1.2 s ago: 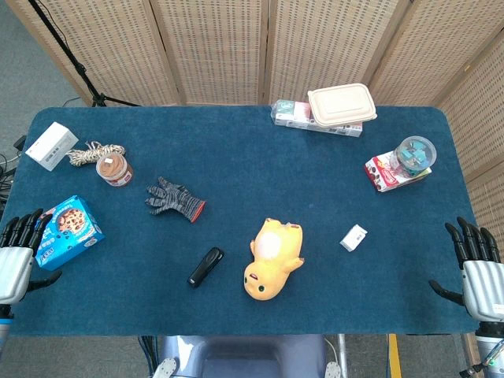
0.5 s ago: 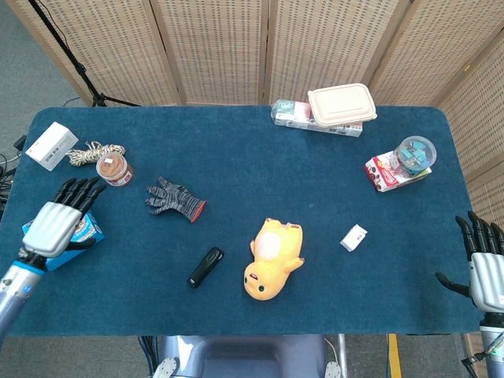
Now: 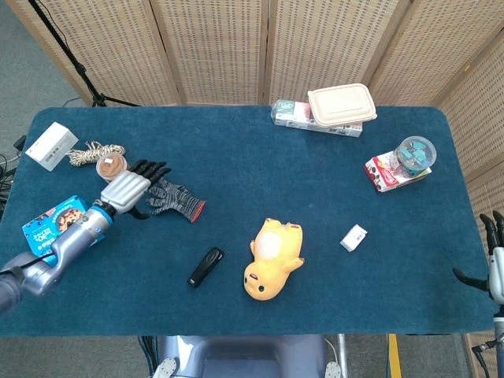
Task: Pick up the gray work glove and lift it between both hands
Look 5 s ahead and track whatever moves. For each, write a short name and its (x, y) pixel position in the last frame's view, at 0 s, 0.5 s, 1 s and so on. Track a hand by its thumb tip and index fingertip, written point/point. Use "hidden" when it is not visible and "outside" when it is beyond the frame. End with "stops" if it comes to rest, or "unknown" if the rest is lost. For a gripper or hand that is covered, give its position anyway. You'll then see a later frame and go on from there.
gray work glove with red cuff: (176, 199) (176, 199) (175, 200) (177, 201) (196, 196) (232, 191) (263, 194) (276, 198) (283, 201) (287, 203) (289, 205)
left robot hand: (148, 217)/(171, 169) (167, 216)/(193, 173) (169, 211)/(192, 177) (171, 206)/(183, 191) (187, 200)/(201, 185) (221, 192)/(237, 177) (251, 196)/(267, 182) (265, 199)/(281, 186) (273, 201)/(288, 189) (277, 204)/(291, 191) (280, 207)/(294, 193)
right robot hand: (453, 269)/(480, 214) (459, 270)/(488, 216) (456, 270)/(485, 217) (454, 271)/(481, 217) (432, 268)/(445, 213) (389, 259)/(381, 205) (355, 256)/(337, 205) (339, 263)/(321, 213) (332, 268)/(312, 219) (328, 267)/(307, 221) (321, 267)/(303, 222)

